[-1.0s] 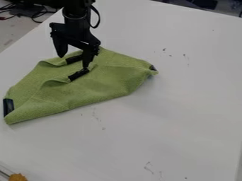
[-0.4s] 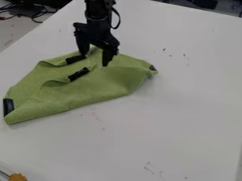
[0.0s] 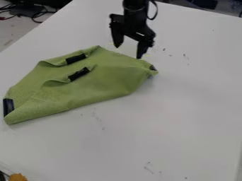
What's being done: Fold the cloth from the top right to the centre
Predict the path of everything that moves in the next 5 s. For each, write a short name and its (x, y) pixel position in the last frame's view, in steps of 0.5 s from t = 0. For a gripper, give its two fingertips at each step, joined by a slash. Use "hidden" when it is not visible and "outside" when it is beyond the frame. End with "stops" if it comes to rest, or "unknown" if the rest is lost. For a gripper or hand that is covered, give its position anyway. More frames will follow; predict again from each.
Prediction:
green cloth: (77, 82) (77, 82) (77, 82) (77, 82) (77, 82) (76, 83) (70, 84) (64, 86) (59, 88) (56, 89) (54, 88)
black robot gripper: (117, 48)/(138, 59) (140, 52)/(163, 64) (143, 60)/(166, 71) (141, 67)/(163, 76) (145, 69)/(160, 78) (144, 74)/(148, 78) (114, 80)/(119, 82) (84, 85)/(91, 87) (54, 90)/(62, 91) (55, 103)/(65, 103) (42, 104)/(68, 103)

